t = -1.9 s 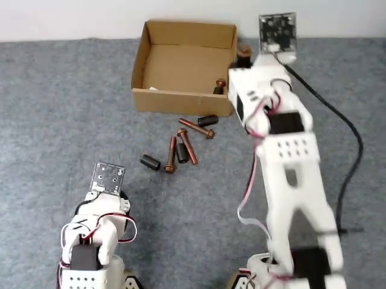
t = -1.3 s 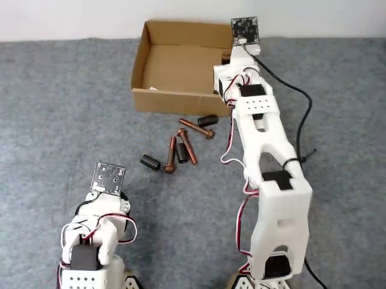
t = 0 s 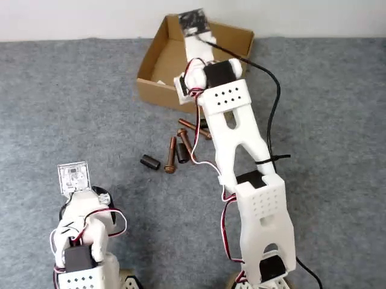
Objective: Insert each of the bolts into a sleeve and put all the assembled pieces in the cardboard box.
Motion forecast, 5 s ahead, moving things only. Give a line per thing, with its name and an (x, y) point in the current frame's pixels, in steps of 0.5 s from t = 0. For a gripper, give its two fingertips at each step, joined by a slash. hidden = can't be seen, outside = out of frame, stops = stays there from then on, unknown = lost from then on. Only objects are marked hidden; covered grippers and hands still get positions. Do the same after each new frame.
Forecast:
black sleeve: (182, 153) (182, 153) (182, 153) (182, 153) (182, 153) (182, 154) hidden hidden hidden (271, 190) (274, 189)
left gripper: (77, 187)/(93, 187) (77, 187)/(93, 187) (77, 187)/(93, 187) (77, 187)/(93, 187) (77, 187)/(93, 187) (77, 187)/(93, 187) (81, 186)/(96, 185) (83, 185)/(98, 185) (75, 166)/(102, 164) (96, 144)/(123, 147) (150, 130)/(174, 131)
right gripper: (194, 101)/(212, 95) (185, 126)/(202, 120) (176, 151)/(193, 146) (176, 153)/(191, 148) (177, 155)/(190, 151) (177, 157)/(188, 153) (181, 151)/(192, 146) (215, 164)/(227, 161) (256, 182)/(270, 181) (265, 190)/(278, 193) (266, 190)/(281, 194)

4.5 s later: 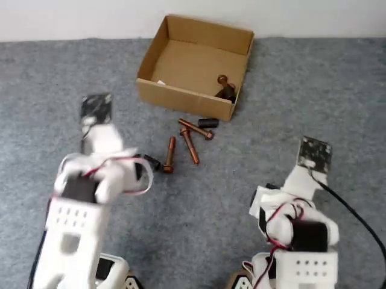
black sleeve: (271, 190) (274, 189) (274, 189) (274, 189) (272, 189) (268, 188) (260, 190) (251, 191) (235, 192) (200, 196) (185, 196)
copper bolt: (190, 145) (190, 145) (190, 145) (190, 145) (190, 141) (189, 135) (183, 142) (177, 150) (163, 167) (157, 168) (161, 169)
left gripper: (96, 144)/(123, 147) (150, 130)/(174, 131) (167, 131)/(189, 131) (176, 139)/(192, 138) (182, 137)/(194, 136) (186, 128)/(194, 128) (180, 137)/(188, 137) (174, 145)/(183, 145) (159, 158)/(168, 160) (150, 159)/(161, 161) (153, 161)/(165, 163)
right gripper: (265, 190)/(278, 193) (266, 190)/(281, 194) (266, 190)/(281, 194) (266, 190)/(281, 194) (264, 190)/(279, 194) (260, 190)/(276, 193) (251, 192)/(267, 194) (243, 194)/(258, 194) (227, 196)/(242, 193) (193, 201)/(207, 192) (179, 202)/(191, 189)

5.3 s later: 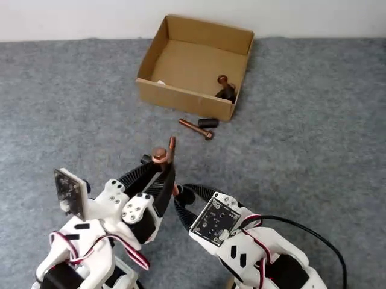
black sleeve: (185, 195) (186, 196) (186, 198) (186, 198) (186, 198) (208, 185) (233, 157) (239, 120) (245, 83) (234, 72) (213, 78)
copper bolt: (167, 170) (170, 172) (174, 184) (182, 195) (186, 199) (208, 185) (233, 156) (239, 119) (245, 83) (235, 72) (213, 79)
left gripper: (159, 162)/(171, 165) (162, 164)/(174, 166) (165, 177)/(178, 180) (171, 185)/(186, 192) (157, 178)/(176, 186) (118, 169)/(141, 174) (91, 169)/(114, 171) (92, 175)/(113, 177) (93, 181)/(113, 182) stops
right gripper: (178, 200)/(189, 187) (178, 202)/(190, 188) (179, 204)/(191, 189) (180, 204)/(192, 190) (179, 204)/(191, 190) (201, 189)/(215, 178) (225, 159)/(240, 152) (231, 121)/(246, 116) (237, 84)/(252, 81) (227, 74)/(241, 71) (207, 82)/(220, 78)

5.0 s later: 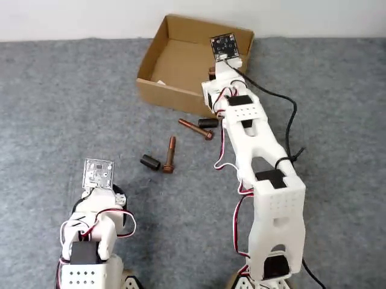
black sleeve: (213, 78) (206, 82) (199, 85) (197, 86) hidden hidden hidden (199, 84) (200, 84) hidden (200, 84)
copper bolt: (213, 79) (206, 84) (198, 88) hidden hidden hidden hidden (199, 86) (199, 86) hidden (199, 86)
right gripper: (207, 82)/(220, 78) (209, 80)/(225, 76) (210, 79)/(230, 74) (208, 92)/(230, 86) (208, 108)/(224, 96) (207, 121)/(217, 107) (206, 130)/(212, 114) (206, 133)/(212, 117) (206, 134)/(212, 119) (205, 133)/(211, 121) (209, 137)/(218, 131)

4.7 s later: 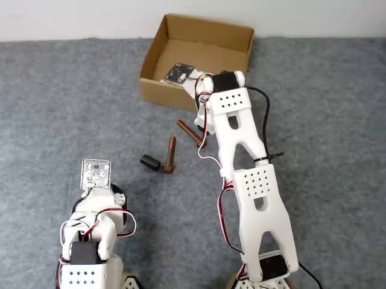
copper bolt: (170, 155) (170, 155) (170, 155) (170, 155) (170, 155) (170, 155) (170, 155) (170, 155) (170, 155) (151, 151) (127, 145)
left gripper: (92, 184)/(110, 184) (92, 184)/(110, 184) (92, 184)/(110, 184) (77, 164)/(102, 163) (97, 154)/(123, 158) (136, 156)/(159, 162) (153, 155)/(172, 161) (158, 151)/(177, 155) (162, 161)/(176, 165) (148, 156)/(156, 162) (129, 147)/(131, 157)
right gripper: (204, 132)/(211, 122) (212, 140)/(223, 136) (244, 164)/(258, 163) (271, 190)/(284, 193) (277, 195)/(291, 200) (276, 194)/(291, 200) stops

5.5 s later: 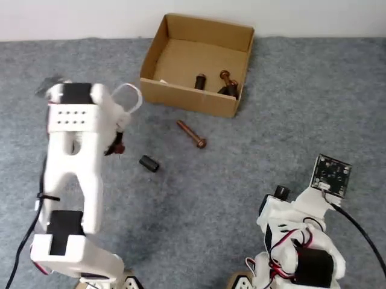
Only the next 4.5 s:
copper bolt: (104, 139) (95, 143) (116, 164) (121, 169) (121, 169) (121, 169) (121, 169) (122, 167) (124, 161) (126, 162)
left gripper: (110, 138)/(106, 152) (104, 138)/(103, 150) (111, 133)/(106, 152) (119, 139)/(102, 149) (117, 154)/(106, 140) (117, 169)/(115, 150) (125, 175)/(123, 158) (129, 174)/(127, 160) (132, 164)/(130, 156) (134, 165)/(131, 156)

